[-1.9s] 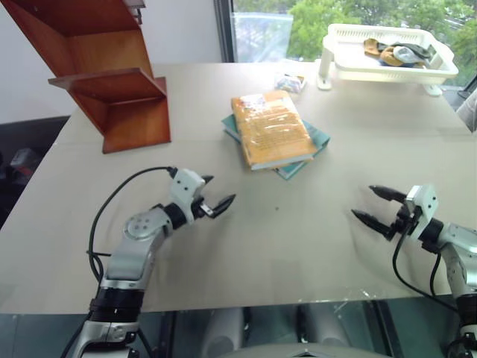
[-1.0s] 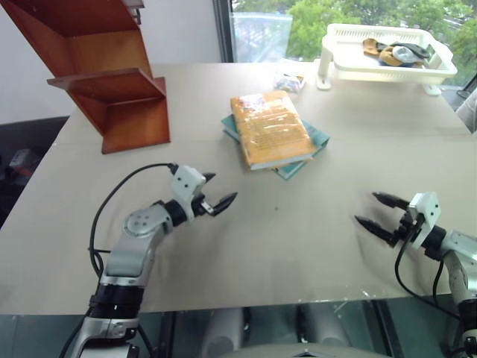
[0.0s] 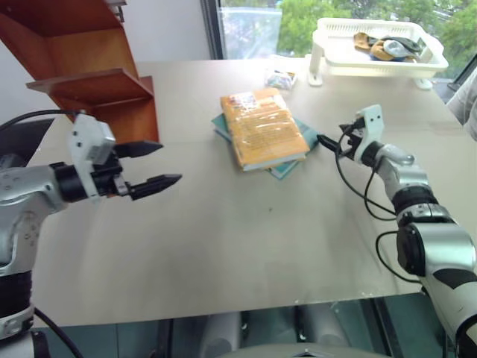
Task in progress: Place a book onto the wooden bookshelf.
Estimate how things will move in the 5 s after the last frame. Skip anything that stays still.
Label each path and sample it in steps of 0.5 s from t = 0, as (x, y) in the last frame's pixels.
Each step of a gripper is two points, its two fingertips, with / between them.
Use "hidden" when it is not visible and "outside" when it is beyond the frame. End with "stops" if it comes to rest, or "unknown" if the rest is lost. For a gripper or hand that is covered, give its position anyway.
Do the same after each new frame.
orange book: (263, 129) (260, 129) (249, 130) (235, 133) (223, 136) (221, 136) (221, 136) (221, 136) (220, 133) (224, 132) (220, 132)
teal book: (265, 138) (262, 138) (252, 139) (244, 142) (236, 145) (234, 145) (234, 145) (234, 145) (233, 142) (237, 140) (232, 140)
left gripper: (164, 145)/(183, 176) (135, 148)/(159, 178) (131, 160)/(157, 190) (131, 161)/(157, 190) (138, 160)/(163, 189) (141, 159)/(165, 187) (142, 159)/(165, 188) (141, 155)/(164, 185) (142, 157)/(165, 186) (145, 159)/(168, 188) (148, 160)/(170, 189)
right gripper: (338, 125)/(316, 136) (319, 133)/(301, 139) (307, 136)/(287, 148) (294, 146)/(280, 165) (282, 159)/(273, 183) (289, 157)/(275, 177) (291, 152)/(271, 169) (291, 154)/(271, 170) (295, 147)/(272, 162) (301, 150)/(279, 158) (289, 154)/(272, 160)

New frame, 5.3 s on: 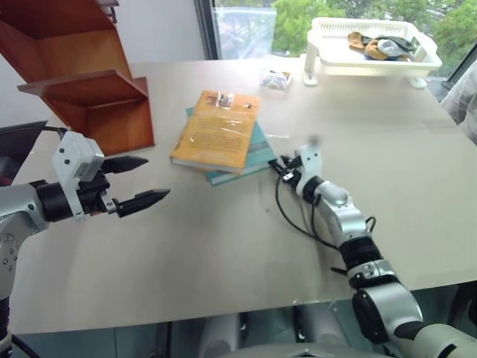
orange book: (217, 132) (218, 138) (237, 182) (255, 220) (260, 227) (260, 227) (260, 227) (256, 225) (240, 222) (218, 221) (206, 220)
teal book: (230, 140) (232, 146) (248, 191) (261, 224) (263, 228) stops
left gripper: (149, 160)/(171, 190) (150, 162)/(171, 191) (152, 163)/(172, 192) (157, 161)/(176, 191) (164, 175)/(178, 206) (172, 201)/(181, 232) (178, 207)/(186, 239) (178, 209)/(186, 242) (174, 208)/(182, 245) (166, 201)/(175, 233) (164, 200)/(174, 220)
right gripper: (282, 156)/(268, 162) (281, 164)/(275, 167) (309, 200)/(305, 205) (331, 216)/(327, 231) (344, 212)/(340, 233) (347, 210)/(344, 234) (299, 205)/(297, 230) (295, 204)/(295, 230) (287, 206)/(288, 230) (283, 203)/(283, 227) (318, 190)/(319, 217)

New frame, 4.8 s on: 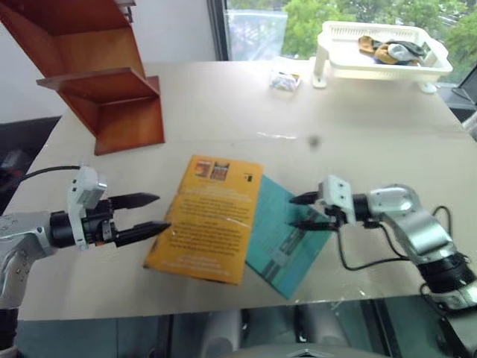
orange book: (206, 220) (206, 220) (206, 220) (218, 153) (231, 73) (145, 9) (125, 15) (94, 32) (88, 46) (97, 53) (97, 53)
left gripper: (160, 197)/(171, 224) (168, 205)/(177, 214) (179, 216)/(187, 213) (185, 160)/(192, 159) (190, 91)/(198, 91) (123, 0)/(128, 0) (112, 0)/(115, 3) (83, 15)/(83, 29) (81, 31)/(78, 54) (81, 26)/(76, 78) (31, 11)/(63, 67)
right gripper: (288, 201)/(288, 224) (361, 175)/(365, 206) (380, 175)/(388, 209) (405, 156)/(410, 186) (434, 128)/(436, 154) outside (466, 73)/(474, 101) (455, 77)/(470, 105) (449, 82)/(462, 109) (448, 87)/(461, 114) (458, 84)/(471, 110)

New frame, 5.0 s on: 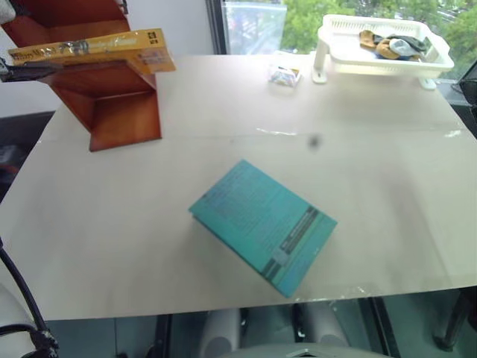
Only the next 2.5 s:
orange book: (97, 53) (101, 54) (104, 52) (101, 49) (107, 52) (112, 55)
left gripper: (31, 11)/(63, 67) (175, 66)/(200, 106) (177, 56)/(212, 70) (173, 49)/(215, 47) (187, 92)/(223, 97) (189, 155)/(217, 169)
right gripper: (458, 84)/(471, 110) (468, 72)/(476, 101) outside outside outside (414, 184)/(411, 203)

